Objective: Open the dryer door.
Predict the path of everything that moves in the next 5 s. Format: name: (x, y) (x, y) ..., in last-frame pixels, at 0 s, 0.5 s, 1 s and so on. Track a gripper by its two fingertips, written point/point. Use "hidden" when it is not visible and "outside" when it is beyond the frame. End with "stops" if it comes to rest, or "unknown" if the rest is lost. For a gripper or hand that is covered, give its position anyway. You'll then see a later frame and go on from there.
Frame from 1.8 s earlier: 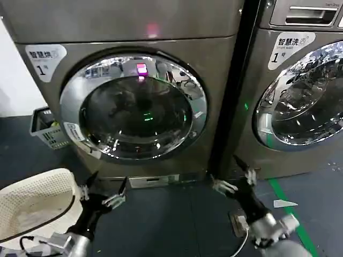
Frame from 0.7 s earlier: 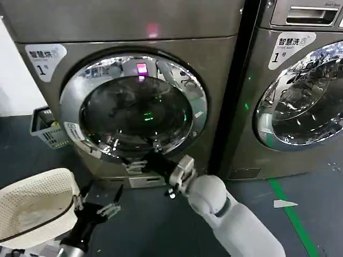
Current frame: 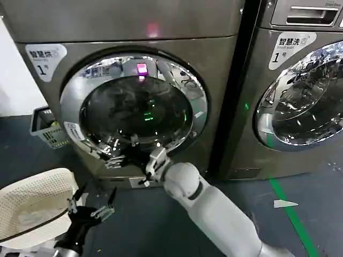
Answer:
round chrome-rimmed dryer door: (134, 107) (134, 107) (134, 106) (135, 106) (135, 105) (135, 105) (133, 108) (123, 113) (116, 118) (116, 126) (119, 133)
left gripper: (87, 183)/(116, 187) (87, 183)/(116, 188) (88, 183)/(117, 188) (88, 182)/(117, 187) (86, 181)/(116, 186) (83, 182)/(113, 186) (73, 184)/(104, 188) (39, 184)/(71, 185) (6, 181)/(32, 180) (0, 175)/(26, 174) (0, 167)/(27, 167)
right gripper: (95, 152)/(120, 134) (83, 152)/(104, 133) (77, 149)/(97, 131) (76, 150)/(94, 131) (75, 152)/(91, 131) (73, 154)/(89, 132) (66, 159)/(83, 134) (51, 170)/(71, 144) (39, 186)/(65, 153) (46, 203)/(70, 162) (56, 221)/(77, 172)

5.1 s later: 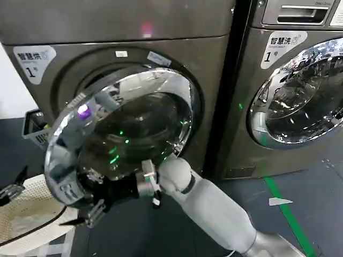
round chrome-rimmed dryer door: (120, 135) (126, 143) (135, 153) (137, 155) (138, 156) (159, 161) (193, 169) (228, 175) (255, 167) (269, 150) (274, 137)
left gripper: (0, 166)/(27, 165) (8, 158)/(40, 159) (24, 150)/(55, 153) (55, 147)/(82, 161) (83, 146)/(106, 166) (113, 150)/(134, 172) (146, 157)/(166, 180) (181, 164)/(198, 189) (215, 168)/(229, 197) (248, 161)/(265, 190) (263, 151)/(282, 179)
right gripper: (58, 224)/(78, 174) (68, 238)/(87, 183) (95, 256)/(105, 197) (123, 256)/(131, 197) (169, 229)/(172, 181) outside outside outside outside outside outside

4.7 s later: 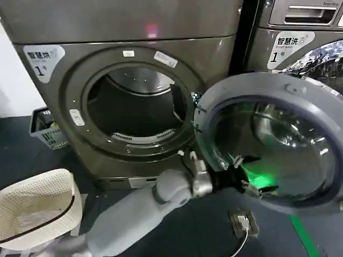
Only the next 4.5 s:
round chrome-rimmed dryer door: (275, 143) (273, 133) (272, 123) (272, 127) stops
left gripper: (261, 158)/(279, 187) (265, 147)/(284, 173) (269, 136)/(289, 160) (243, 118)/(267, 143) (175, 126)/(192, 149) (117, 148)/(128, 178) (64, 163)/(61, 191) (40, 169)/(31, 195) (35, 168)/(26, 195) (33, 171)/(24, 198)

